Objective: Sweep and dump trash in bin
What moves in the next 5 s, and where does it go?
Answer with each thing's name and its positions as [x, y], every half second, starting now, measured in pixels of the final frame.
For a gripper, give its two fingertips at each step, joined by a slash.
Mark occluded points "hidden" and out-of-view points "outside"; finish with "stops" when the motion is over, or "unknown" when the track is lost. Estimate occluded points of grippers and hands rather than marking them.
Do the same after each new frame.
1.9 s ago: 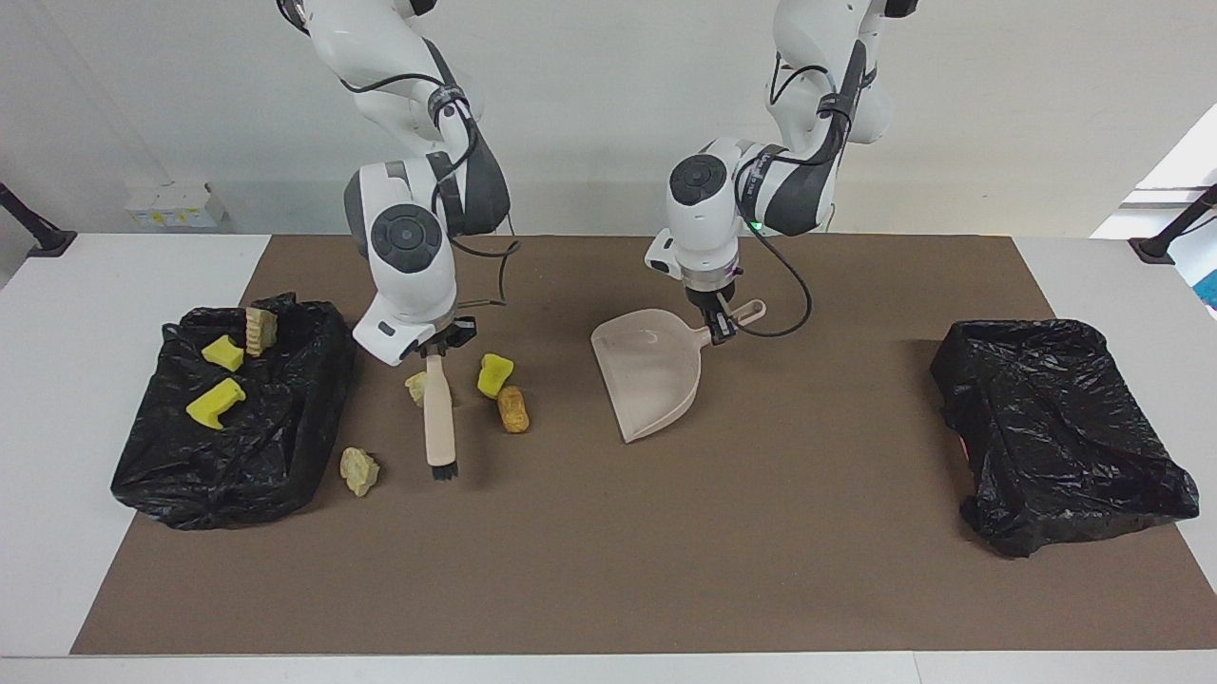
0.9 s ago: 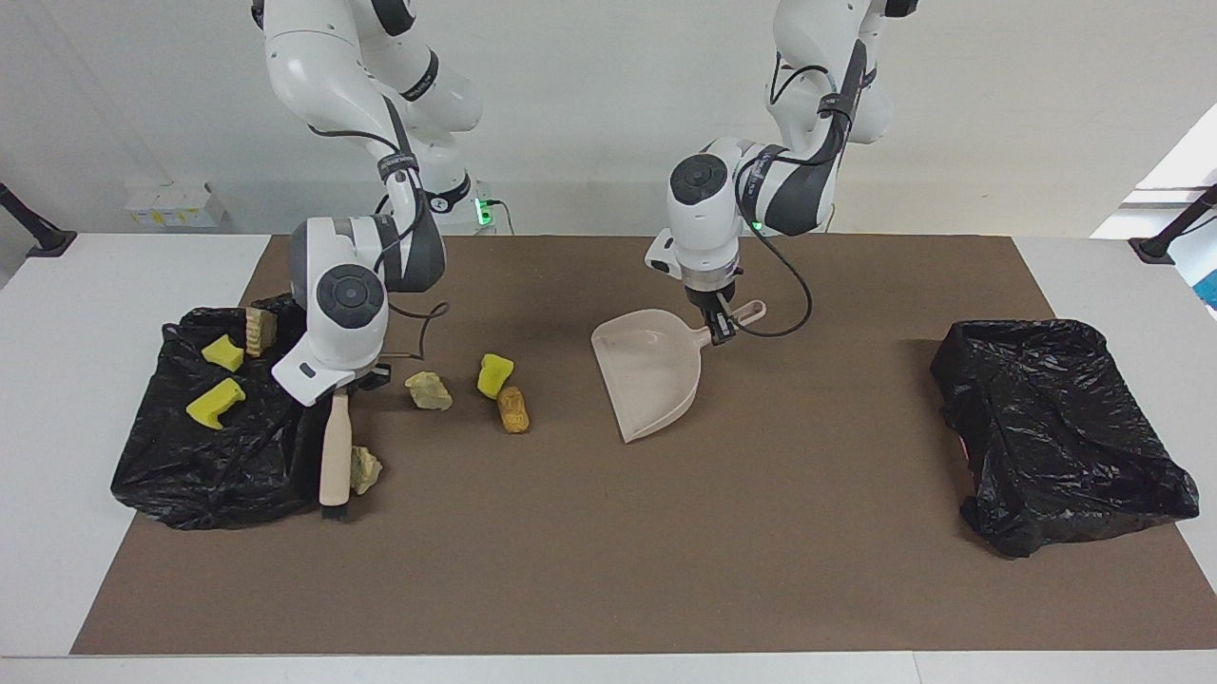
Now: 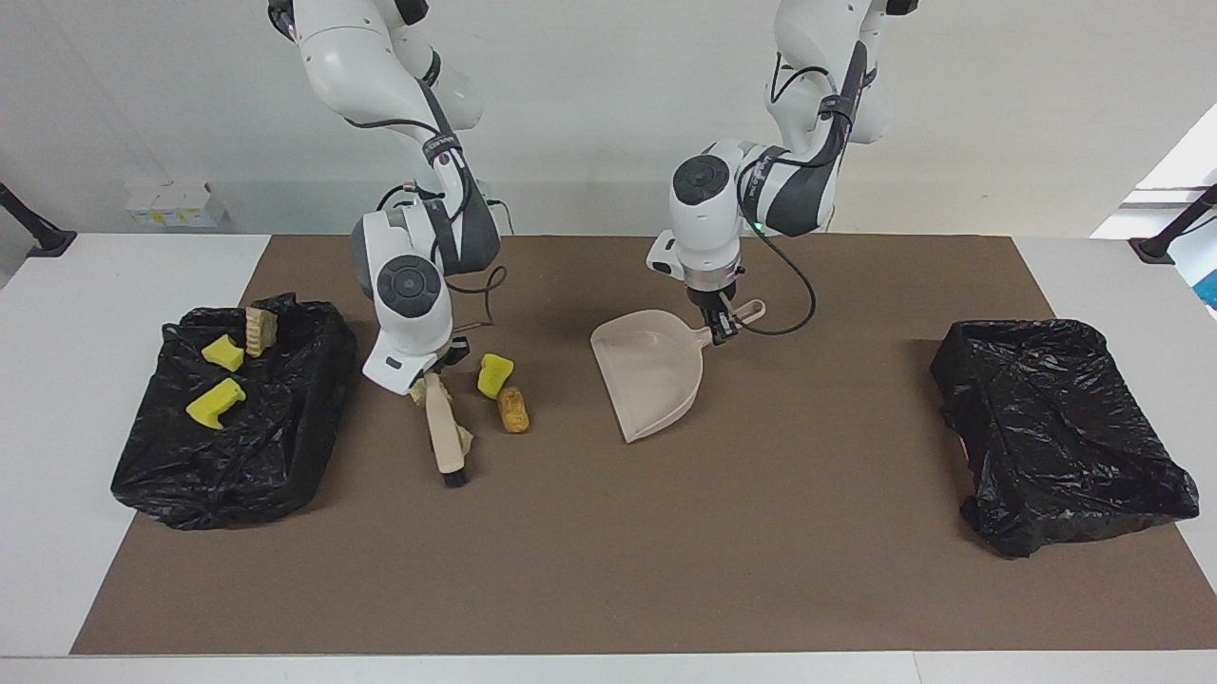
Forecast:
beige hand brush: [443, 424] [526, 407] [601, 375] [564, 367] [450, 373] [397, 358] [430, 351] [515, 348] [591, 344] [603, 335] [584, 324]
beige dustpan: [654, 367] [654, 367] [654, 367] [654, 367] [654, 367] [656, 365] [657, 362] [658, 360] [658, 359] [663, 356] [680, 358]
pale toy pastry: [454, 439] [543, 421] [631, 388] [648, 382] [648, 382] [648, 380] [650, 376] [652, 373] [660, 372] [677, 370] [696, 372]
pale toy pastry: [430, 389] [430, 389] [430, 389] [430, 389] [430, 389] [430, 389] [461, 385] [546, 379] [624, 375] [644, 374] [660, 375]
yellow sponge piece: [494, 374] [499, 374] [500, 374] [500, 374] [500, 374] [500, 374] [500, 374] [562, 362] [628, 348] [646, 342] [663, 343]
brown oval bread roll: [513, 408] [559, 395] [621, 356] [633, 348] [633, 348] [633, 348] [636, 343] [641, 339] [648, 333] [662, 324] [684, 326]
robot's left gripper: [711, 330]/[718, 343] [712, 329]/[718, 342] [712, 328]/[719, 341] [712, 328]/[719, 341] [712, 328]/[719, 341] [712, 328]/[719, 340] [714, 324]/[721, 337] [715, 323]/[722, 336] [715, 322]/[722, 335] [720, 324]/[725, 337] [738, 330]/[743, 344]
robot's right gripper: [419, 374]/[434, 371] [499, 363]/[512, 360] [583, 329]/[595, 325] [557, 320]/[570, 316] [447, 318]/[461, 316] [389, 313]/[403, 314] [420, 310]/[433, 310] [509, 310]/[522, 308] [589, 307]/[602, 304] [595, 296]/[608, 294] [566, 283]/[579, 280]

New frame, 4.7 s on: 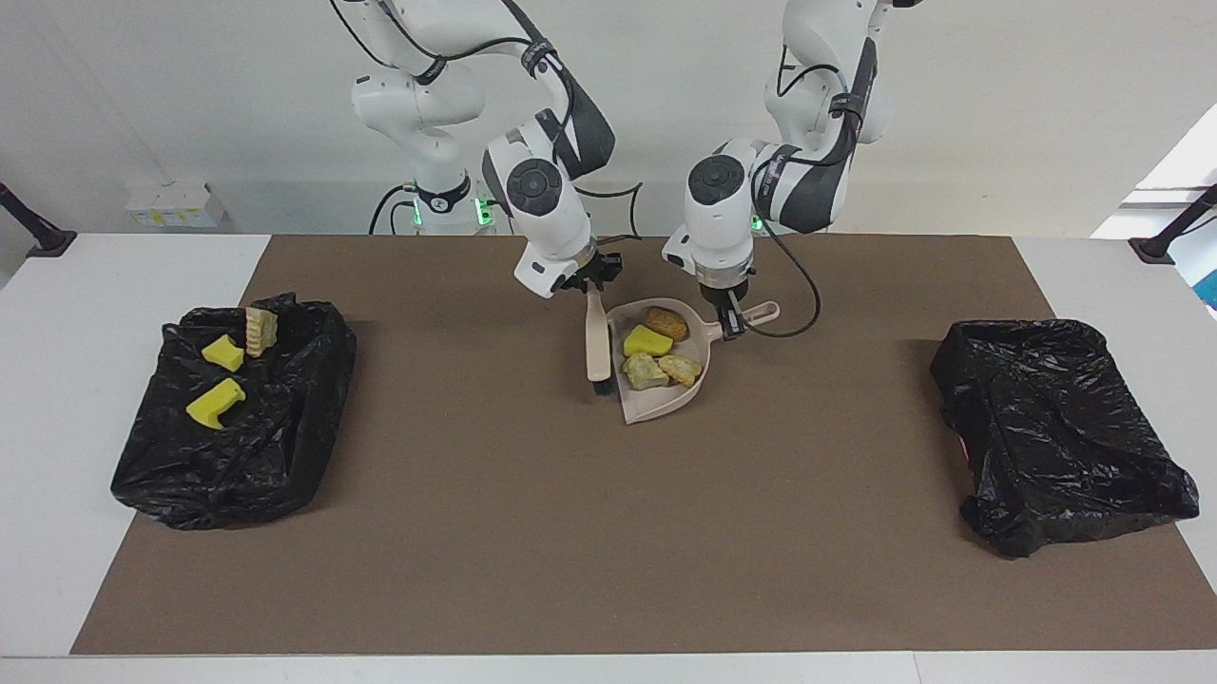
beige hand brush: [597, 331] [578, 321] [613, 299] [638, 289] [648, 291] stops
beige dustpan: [666, 355] [686, 359] [789, 363] [901, 371] [1026, 378] [1110, 376] [1130, 368] [1155, 351] [1166, 342] [1167, 342] [1045, 364]
pale toy pastry: [679, 369] [703, 374] [808, 380] [928, 386] [1060, 390] [1121, 398] [1070, 419] [1050, 435] stops
pale toy pastry: [643, 372] [667, 376] [766, 378] [888, 386] [1018, 394] [1075, 401] [1021, 418] [1008, 422] [1008, 422] [1008, 422] hidden
yellow sponge piece: [646, 340] [671, 344] [768, 346] [880, 354] [1000, 361] [1073, 362] [1068, 366] [1092, 358] [1096, 364] [1077, 381] hidden
brown oval bread roll: [666, 323] [692, 327] [789, 327] [890, 332] [1002, 338] [1070, 338] [1051, 338] [1041, 349] [1038, 355] [1038, 355] hidden
robot's left gripper: [724, 325]/[728, 339] [753, 332]/[758, 346] [860, 334]/[867, 349] [970, 330]/[981, 344] [1103, 323]/[1121, 336] [1196, 331]/[1213, 346] outside outside outside outside [1123, 282]/[1141, 297]
robot's right gripper: [587, 290]/[600, 288] [565, 281]/[579, 279] [599, 263]/[612, 262] [629, 257]/[641, 256] [622, 263]/[651, 262] [597, 255]/[645, 256] [531, 247]/[587, 247] [432, 259]/[496, 254] [328, 265]/[397, 265] [284, 250]/[354, 256] [267, 241]/[334, 246]

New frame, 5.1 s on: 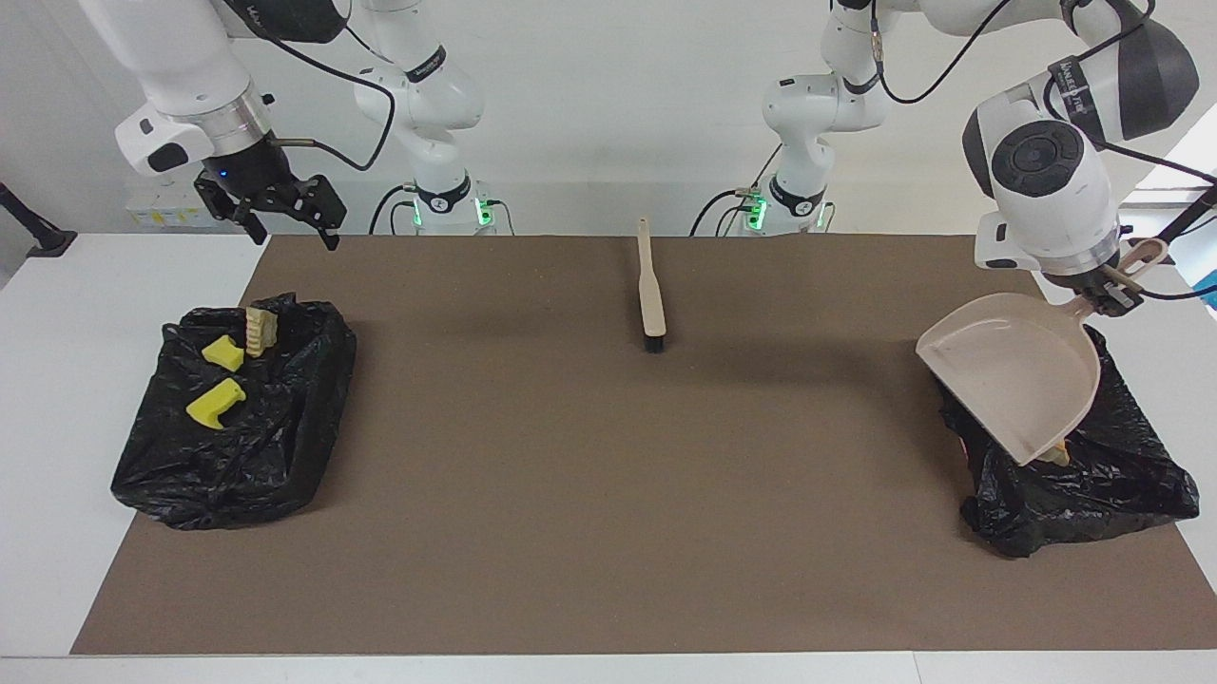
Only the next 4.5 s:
beige dustpan: [1019, 369] [894, 408] [773, 456] [705, 467] [675, 466] [664, 466] stops
robot's left gripper: [1088, 293]/[1107, 306] [933, 327]/[953, 337] [777, 378]/[797, 381] [695, 393]/[714, 394] [660, 393]/[678, 395] [654, 396]/[682, 399] [664, 388]/[719, 391] [775, 330]/[839, 337] [873, 259]/[943, 263] [900, 235]/[971, 242]

